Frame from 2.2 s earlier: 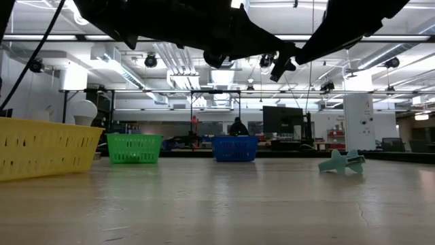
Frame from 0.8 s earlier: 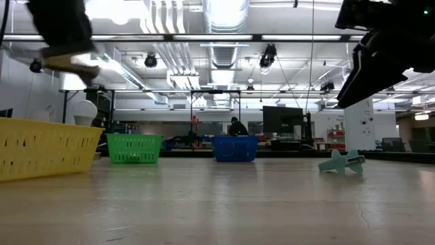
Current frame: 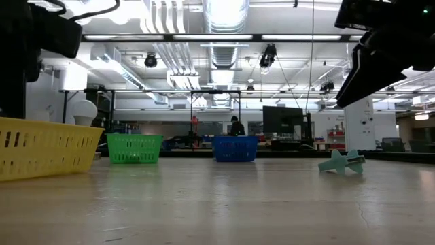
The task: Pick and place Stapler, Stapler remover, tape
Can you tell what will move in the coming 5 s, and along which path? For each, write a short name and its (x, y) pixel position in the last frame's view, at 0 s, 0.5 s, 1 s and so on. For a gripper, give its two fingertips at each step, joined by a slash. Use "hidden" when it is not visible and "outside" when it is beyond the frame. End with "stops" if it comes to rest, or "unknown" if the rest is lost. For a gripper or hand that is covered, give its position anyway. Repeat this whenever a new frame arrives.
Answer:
dark staple remover: (8, 144) (33, 164) stops
mint green stapler: (342, 162) (342, 162) (342, 162) (342, 162) (342, 162) (342, 162) (342, 162) (342, 162) (340, 162) (326, 137) (304, 96)
robot's left gripper: (18, 113)/(17, 112) (81, 84)/(80, 79) (174, 16)/(181, 10) (221, 13)/(227, 6) (223, 15)/(228, 8) (223, 15)/(228, 8) (223, 15)/(228, 8) (223, 15)/(228, 8) (223, 15)/(228, 8) (237, 3)/outside outside
robot's right gripper: (339, 104)/(338, 99) (338, 104)/(337, 99) (339, 106)/(338, 101) (343, 117)/(345, 114) (346, 130)/(352, 133) (353, 150)/(360, 154) (351, 152)/(356, 154) (351, 153)/(354, 155) (352, 158)/(353, 159) (342, 150)/(342, 150) (308, 92)/(308, 92)

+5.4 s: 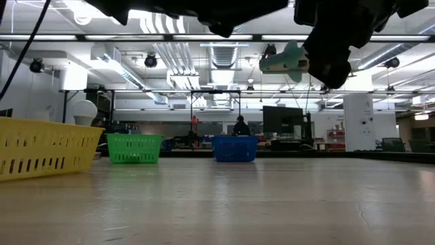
mint green stapler: (286, 63) (287, 61) (286, 53) (285, 50) (283, 53) (228, 77) (124, 88) (42, 105) (19, 143) (17, 149) (17, 150)
robot's left gripper: (286, 0)/outside (297, 24)/(298, 18) (296, 28)/(297, 22) (293, 34)/(294, 29) (293, 33)/(293, 32) (265, 44)/(265, 44) (120, 85)/(120, 85) (49, 109)/(49, 109) (52, 120)/(52, 120) (131, 73)/(135, 70) (206, 50)/(206, 50)
robot's right gripper: (296, 67)/(296, 68) (296, 66)/(296, 66) (295, 55)/(295, 55) (295, 54)/(295, 54) (293, 53)/(293, 53) (305, 75)/(302, 88) (312, 99)/(309, 111) (305, 93)/(303, 105) (303, 94)/(302, 105) (291, 93)/(291, 99) (278, 56)/(278, 56)

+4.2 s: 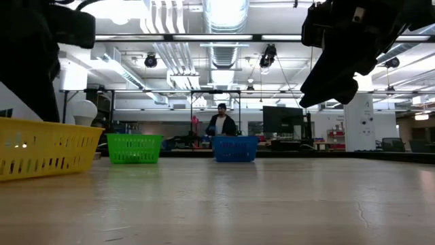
robot's left gripper: (56, 116)/(54, 115) (181, 46)/(182, 43) (190, 39)/(190, 38) (127, 49)/(127, 48) (112, 32)/(112, 31) (112, 39)/(111, 38) stops
robot's right gripper: (303, 94)/(302, 105) (283, 87)/(283, 90) (292, 52)/(292, 52) (339, 30)/(339, 30) (348, 33)/(348, 33) (351, 55)/(351, 55) stops

